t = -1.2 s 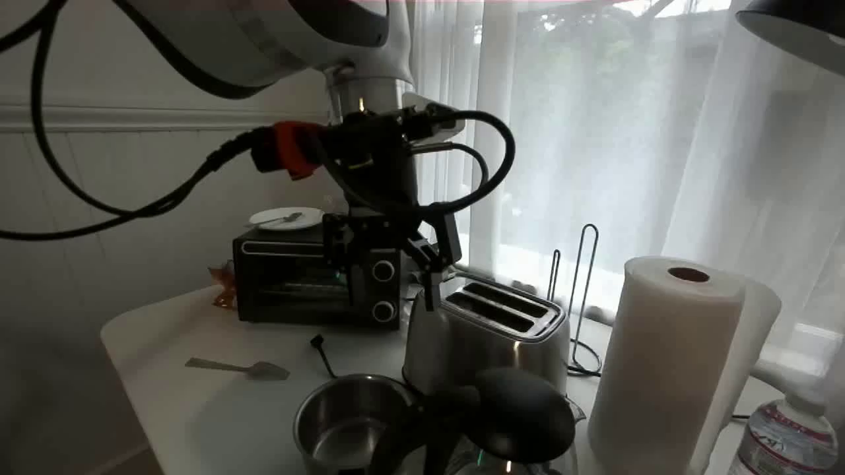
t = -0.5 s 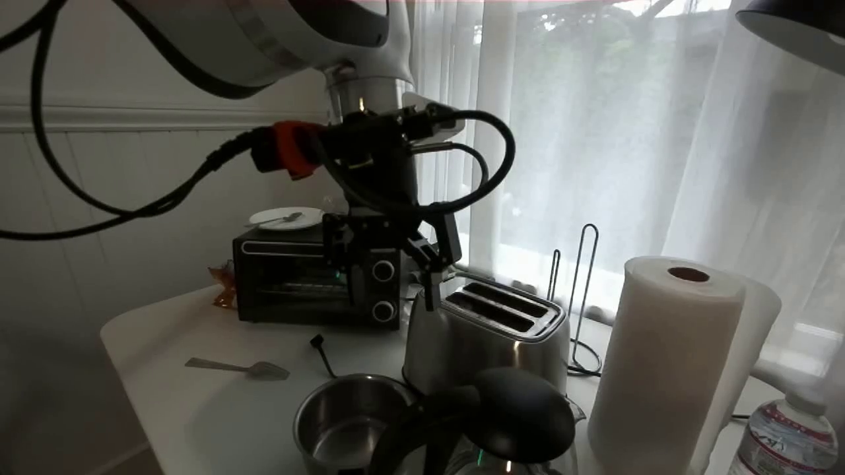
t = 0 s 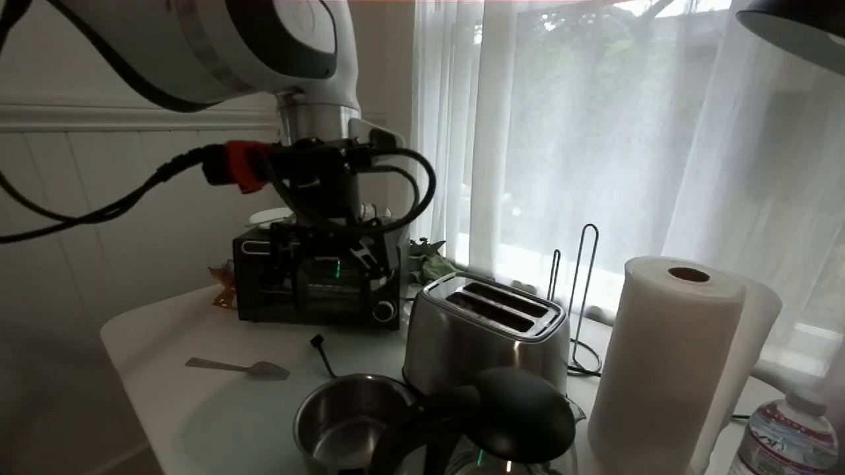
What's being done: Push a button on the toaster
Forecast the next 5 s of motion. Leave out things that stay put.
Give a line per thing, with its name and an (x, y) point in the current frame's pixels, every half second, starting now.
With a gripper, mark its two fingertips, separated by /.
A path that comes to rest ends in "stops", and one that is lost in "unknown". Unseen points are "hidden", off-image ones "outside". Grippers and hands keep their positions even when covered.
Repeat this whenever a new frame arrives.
gripper: (373, 309)/(309, 307) (342, 298)/(278, 308) (351, 302)/(293, 328) (360, 302)/(310, 333) (363, 304)/(316, 334) (383, 326)/(351, 347) (381, 343)/(372, 350) (390, 345)/(390, 345) (399, 344)/(399, 344) (406, 346)/(405, 346) (414, 343)/(413, 343)

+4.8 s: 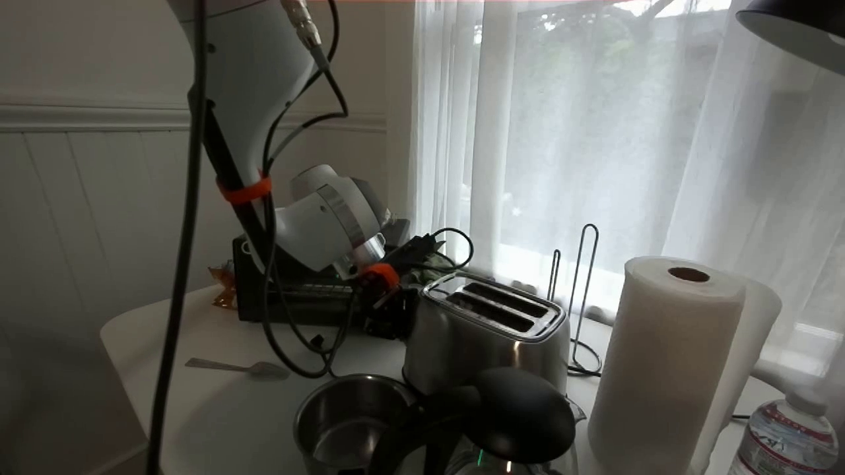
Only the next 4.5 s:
gripper: (411, 346)/(411, 346) (417, 340)/(416, 340) (422, 335)/(421, 336) (423, 335)/(422, 335) (427, 332)/(427, 332) (428, 331)/(428, 332) (416, 343)/(416, 343) (403, 342)/(391, 351) (380, 302)/(338, 311) (387, 248)/(335, 254)

